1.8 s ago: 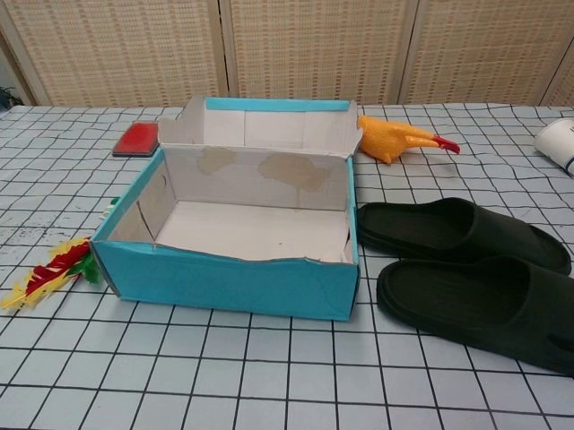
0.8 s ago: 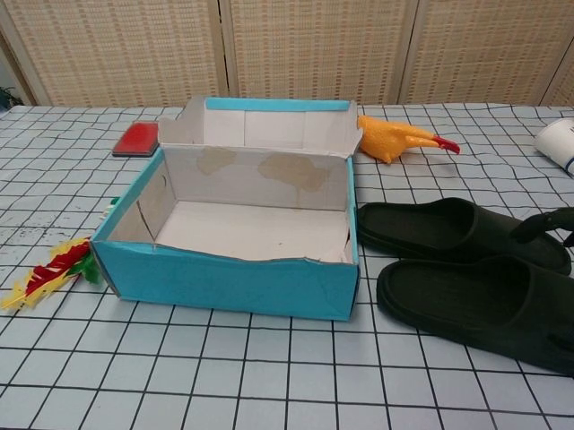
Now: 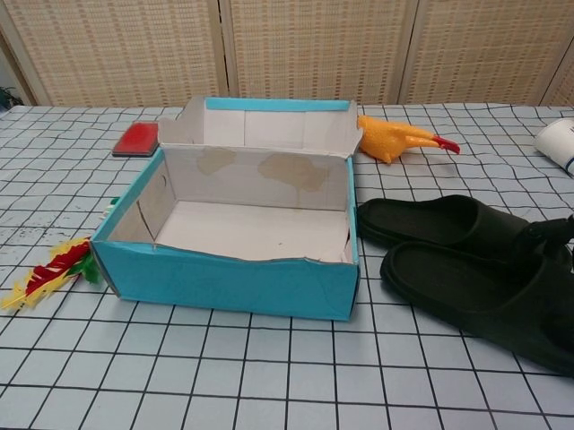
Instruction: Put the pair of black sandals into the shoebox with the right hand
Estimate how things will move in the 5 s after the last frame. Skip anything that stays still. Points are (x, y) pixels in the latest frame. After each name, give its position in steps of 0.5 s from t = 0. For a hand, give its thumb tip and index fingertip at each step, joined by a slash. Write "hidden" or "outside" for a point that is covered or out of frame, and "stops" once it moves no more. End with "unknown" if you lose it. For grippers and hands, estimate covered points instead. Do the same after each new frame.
black sandal: (504, 305) (512, 251) (462, 188) (291, 183) (254, 198) (244, 216) (237, 227) (252, 236) (257, 233) stops
turquoise shoebox: (235, 218) (235, 218) (235, 218) (235, 218) (235, 218) (229, 217) (228, 219) (244, 220) (250, 218) stops
right robot hand: (563, 345)/(515, 254) (570, 282)/(532, 224) (518, 215)/(488, 157) (339, 189)/(296, 146) (285, 205)/(253, 163) (259, 223)/(237, 179) (254, 238)/(232, 192) (275, 243)/(242, 180) (315, 220)/(260, 123) (430, 212)/(377, 122) (479, 228)/(434, 155)

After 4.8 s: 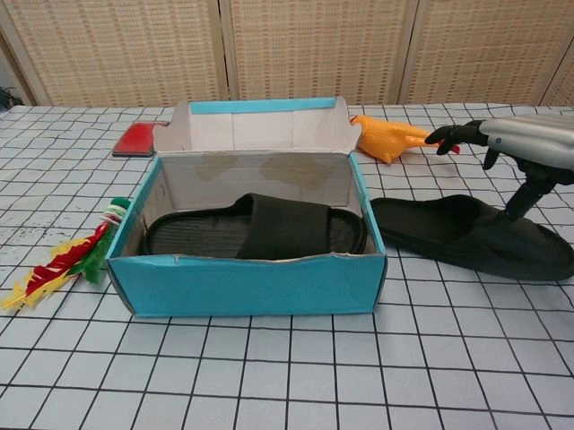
black sandal: (473, 236) (474, 236) (474, 234) (477, 235) (469, 213) (458, 164) (388, 123) (321, 143) (302, 167) stops
right robot hand: (475, 222)/(426, 142) (484, 236)/(445, 175) (480, 237)/(444, 186) (490, 234)/(469, 195) (491, 213)/(480, 183) (495, 167)/(489, 137) (437, 134)/(438, 106) (327, 126)/(339, 107) (311, 143)/(316, 125) (374, 155)/(349, 104) (390, 183)/(364, 134)

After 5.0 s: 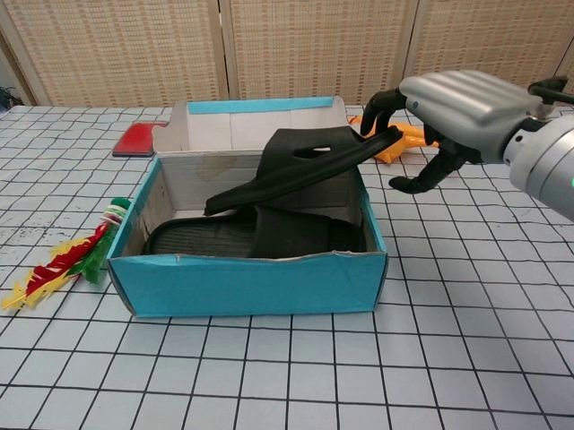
black sandal: (258, 237) (258, 236) (258, 236) (259, 235) (260, 236) (259, 243) (263, 246) stops
black sandal: (302, 167) (307, 158) (291, 146) (273, 157) (278, 182) (275, 192) (280, 195) (268, 199) (264, 195) (262, 195) (263, 200)
right robot hand: (390, 183)/(364, 134) (388, 165)/(394, 136) (371, 161)/(389, 139) (349, 182)/(365, 162) (353, 206)/(360, 183) (351, 211)/(349, 184) (350, 216)/(352, 194) (343, 204)/(331, 168) (346, 191)/(310, 106) (343, 182)/(325, 123) (335, 187)/(351, 175)

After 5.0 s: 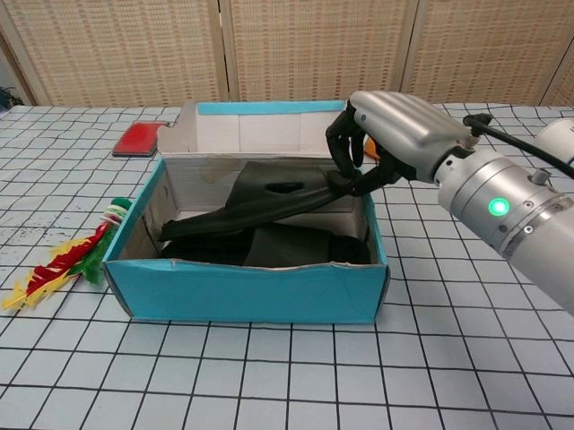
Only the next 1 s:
right robot hand: (335, 187)/(351, 175) (341, 209)/(354, 198) (345, 209)/(355, 199)

